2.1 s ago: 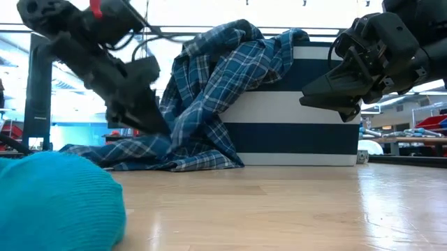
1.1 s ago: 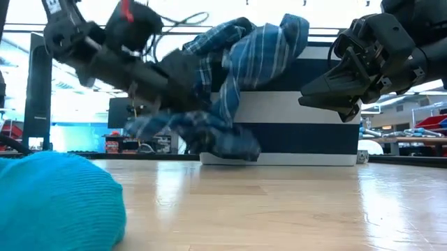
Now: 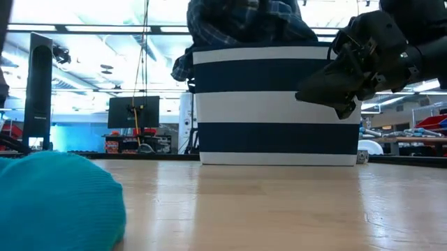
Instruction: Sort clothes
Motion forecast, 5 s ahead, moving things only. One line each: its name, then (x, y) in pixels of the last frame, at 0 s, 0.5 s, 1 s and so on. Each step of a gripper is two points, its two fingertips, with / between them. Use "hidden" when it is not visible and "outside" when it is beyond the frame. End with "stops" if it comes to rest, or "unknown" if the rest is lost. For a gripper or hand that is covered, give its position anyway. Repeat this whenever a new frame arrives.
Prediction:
blue plaid shirt: (246, 33) (253, 51) (260, 68) (265, 82) (265, 79) (265, 77) (265, 77) (269, 79) (273, 80) (277, 81) (277, 81)
striped fabric basket: (277, 104) (277, 104) (277, 104) (277, 104) (277, 104) (277, 104) (277, 104) (280, 104) (284, 104) (288, 105) (288, 105)
robot's left gripper: outside (284, 23)/(284, 23) (300, 80)/(301, 79) (299, 97)/(302, 96) (294, 76)/(299, 72) (270, 38)/(274, 33) (247, 56)/(247, 55) (258, 102)/(258, 102) (268, 102)/(268, 102) (276, 81)/(280, 77) (254, 48)/(257, 44)

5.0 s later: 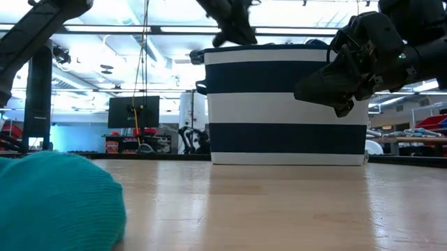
robot's left gripper: (254, 48)/(257, 44) outside outside (179, 33)/(177, 26) (101, 88)/(100, 82) outside outside outside outside outside (71, 32)/(71, 32)

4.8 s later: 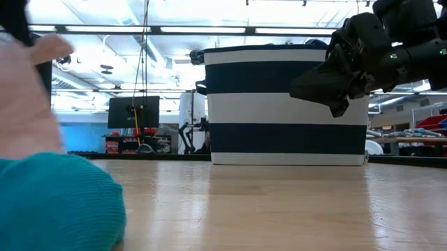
pink sock: (27, 106) (122, 31) hidden hidden hidden hidden hidden hidden hidden hidden hidden
robot's left gripper: (29, 50)/(29, 50) outside outside outside (271, 88)/(271, 88) (274, 121)/(274, 121) (269, 104)/(274, 101) (241, 50)/(244, 45) outside outside (147, 2)/outside

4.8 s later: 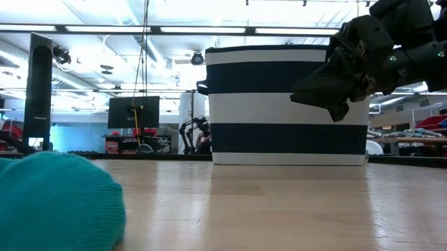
teal sock: (57, 204) (57, 204) (57, 204) (57, 204) (57, 204) (69, 194) (83, 183) (114, 153) (169, 96) (223, 39) hidden
robot's left gripper: outside (118, 60)/(113, 53) (90, 84)/(76, 71) (48, 78)/(32, 58) (28, 91)/(9, 70) outside outside (135, 97)/(135, 97) (201, 14)/(201, 14) outside (256, 50)/(257, 49)
robot's right gripper: (292, 90)/(291, 99) (292, 90)/(290, 99) (290, 91)/(289, 100) (290, 92)/(289, 100) (295, 101)/(293, 108) (319, 102)/(311, 113) (335, 109)/(325, 121) (355, 109)/(341, 121) (360, 131)/(346, 139) (355, 139)/(344, 145) (367, 137)/(354, 145)

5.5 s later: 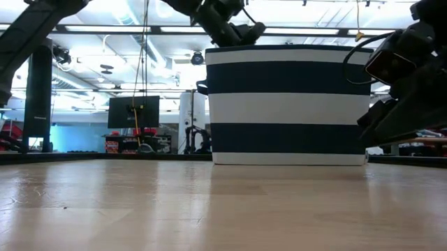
robot's left gripper: (254, 74)/(261, 70) (252, 49)/(257, 43) (248, 8)/outside outside outside (193, 21)/(192, 12) (166, 63)/(164, 55) (151, 85)/(147, 76) (140, 102)/(138, 94) (138, 96)/(134, 88) (126, 71)/(119, 62)
robot's right gripper: (376, 138)/(361, 146) (352, 137)/(342, 142) (351, 134)/(341, 140) (349, 129)/(339, 136) (341, 108)/(331, 116) (338, 103)/(327, 111) (330, 107)/(320, 111) (332, 111)/(321, 115) (334, 119)/(324, 121) (340, 127)/(328, 129) (342, 127)/(330, 129)

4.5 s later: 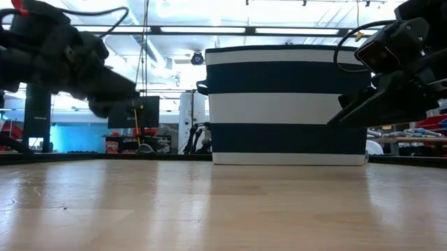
robot's left gripper: (138, 96)/(134, 88) (126, 71)/(119, 62) (114, 68)/(106, 60) stops
robot's right gripper: (340, 127)/(328, 129) (342, 127)/(330, 129) (342, 127)/(330, 129) (338, 122)/(326, 124) (339, 88)/(330, 95) (356, 72)/(348, 79) (361, 74)/(353, 81) (356, 78)/(350, 83) (344, 98)/(346, 99) (342, 95)/(345, 96) (342, 94)/(344, 95)

